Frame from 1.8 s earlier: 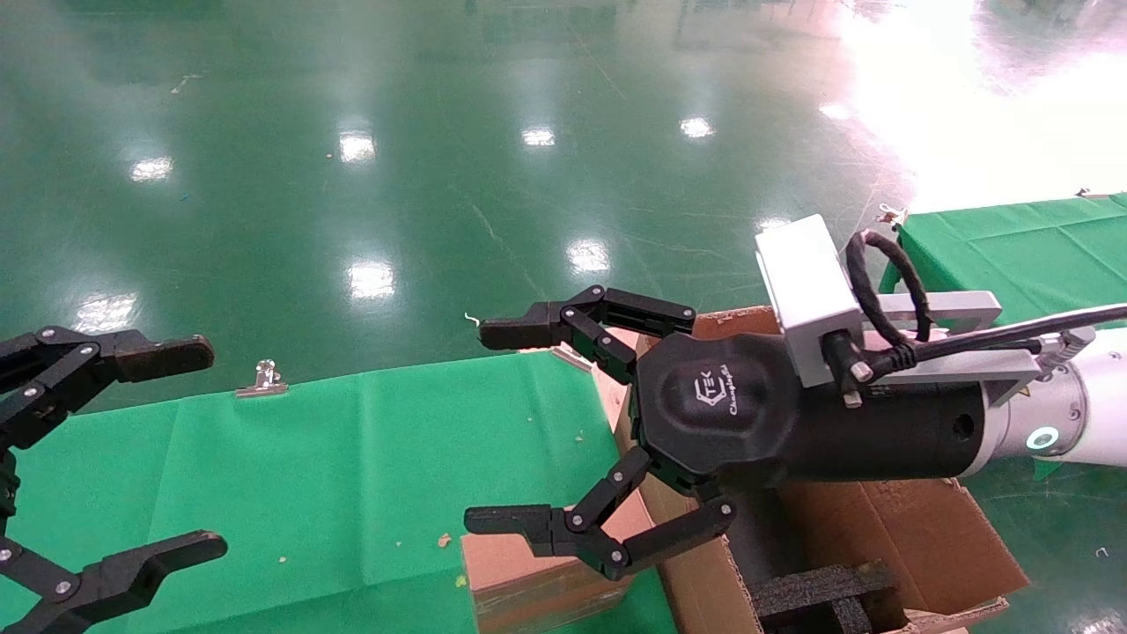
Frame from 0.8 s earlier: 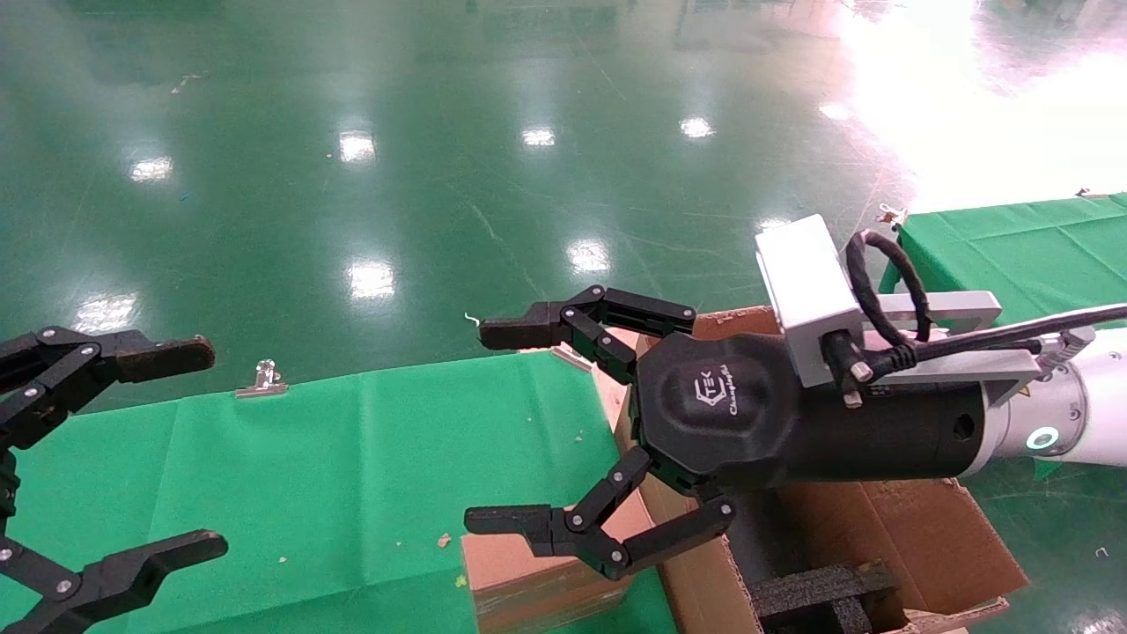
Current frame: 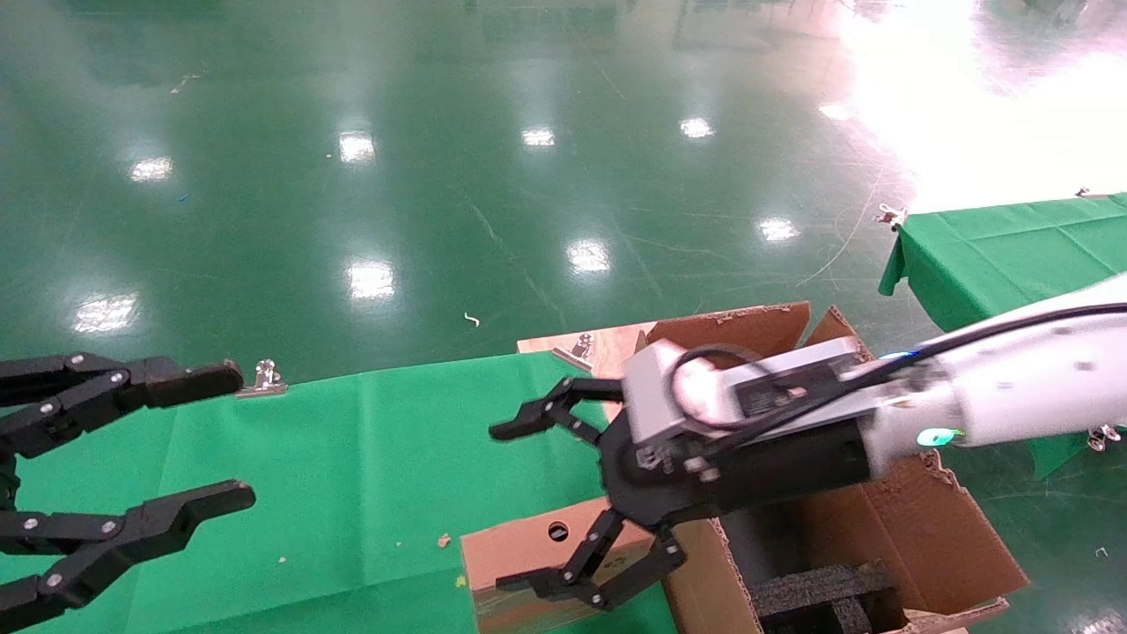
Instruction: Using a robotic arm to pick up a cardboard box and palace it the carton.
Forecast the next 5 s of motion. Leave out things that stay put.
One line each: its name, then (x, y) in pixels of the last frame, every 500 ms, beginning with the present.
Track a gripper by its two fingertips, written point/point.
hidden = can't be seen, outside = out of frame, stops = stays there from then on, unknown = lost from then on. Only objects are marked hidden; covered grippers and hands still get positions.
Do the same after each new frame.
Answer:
small brown cardboard box: (553, 564) (553, 564) (553, 564) (553, 564) (553, 564) (554, 564) (544, 508) (542, 312) (671, 280) (854, 317) (886, 366)
robot's left gripper: (114, 522)/(104, 408) (128, 480)/(124, 438) (129, 463)/(128, 453) (129, 463)/(128, 452) (127, 483)/(122, 434) (111, 526)/(101, 406) (91, 557)/(80, 390) stops
robot's right gripper: (501, 578)/(492, 465) (538, 582)/(517, 493) (576, 581)/(546, 501) (585, 590)/(551, 512) (581, 589)/(550, 518) (571, 577)/(552, 533) (556, 515)/(546, 487) (567, 339)/(558, 309) (699, 280)/(693, 251) (853, 314)/(853, 288) (888, 345)/(899, 328)

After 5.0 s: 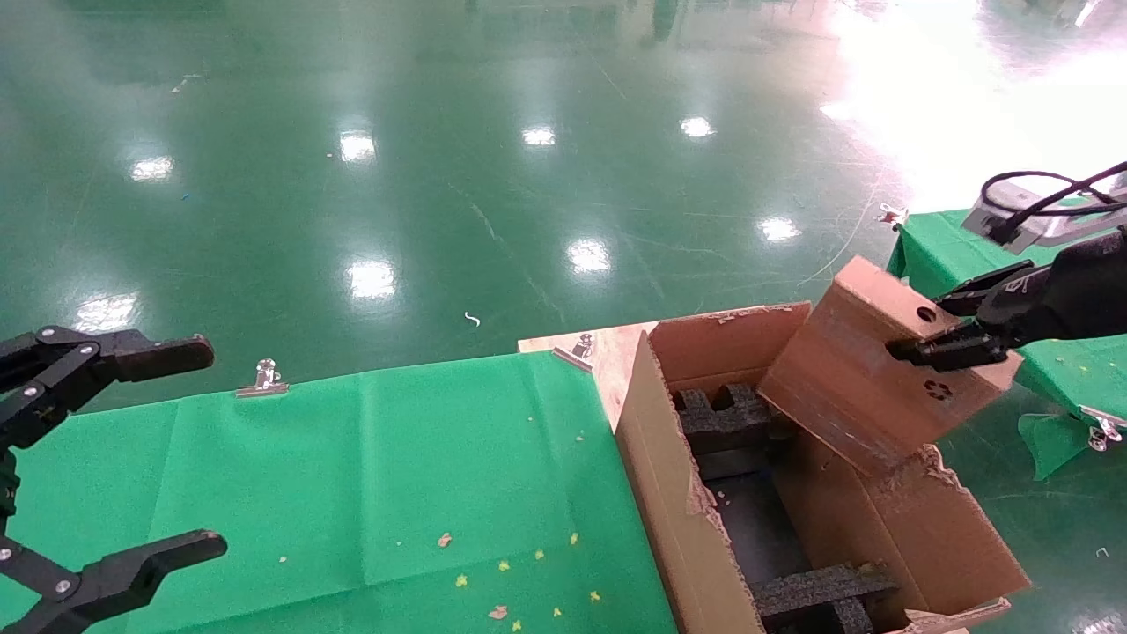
small brown cardboard box: (886, 366) (888, 416) (885, 418) (883, 420) (871, 448) (885, 425) (886, 430) (879, 445) (871, 459) (862, 471) (858, 472)
robot's right gripper: (888, 345)/(899, 328) (899, 383)/(914, 373) (898, 390)/(914, 381) (895, 391)/(913, 385) (879, 411)/(898, 405) (898, 393)/(919, 387) (892, 407)/(911, 401) (890, 427)/(908, 420) (876, 442)/(893, 435) (865, 462)/(882, 454) (853, 461)/(869, 454)

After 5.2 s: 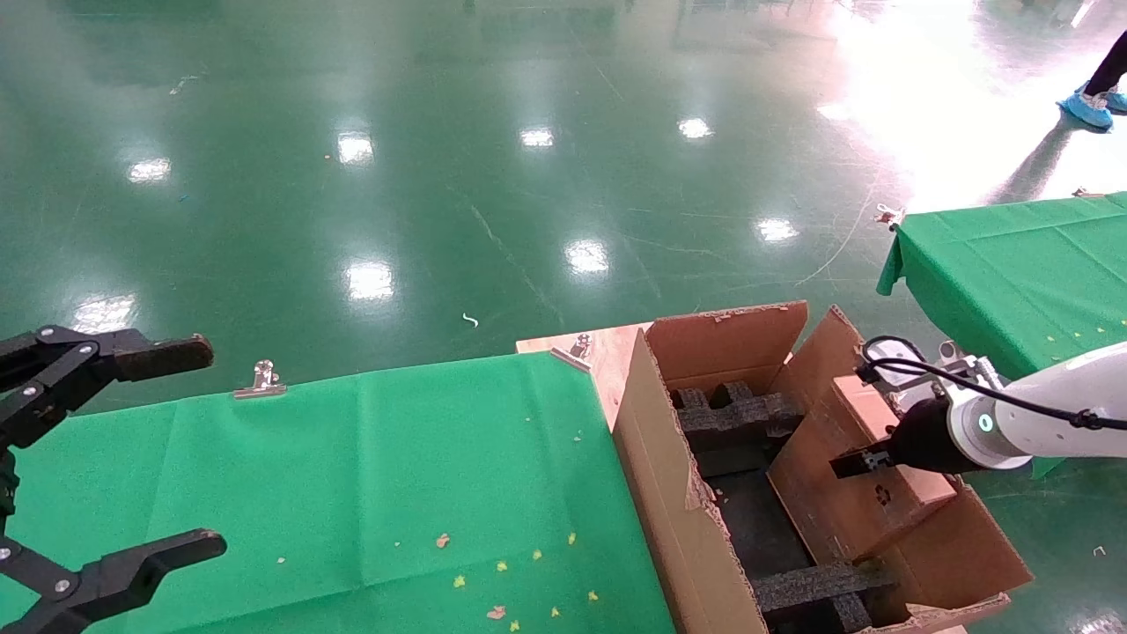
small brown cardboard box: (858, 470) (859, 442) (852, 465) (851, 481) (848, 488) (850, 498) (848, 499) (830, 501) (808, 505) stops
robot's right gripper: (856, 446)/(872, 439) (860, 425)/(876, 417) (850, 449)/(865, 441) (848, 476)/(862, 468) (845, 497)/(858, 490) (846, 511)/(859, 503) (843, 512)/(860, 502) (836, 506)/(866, 489) (824, 490)/(870, 463) (752, 381)/(804, 354) (688, 321)/(741, 293)

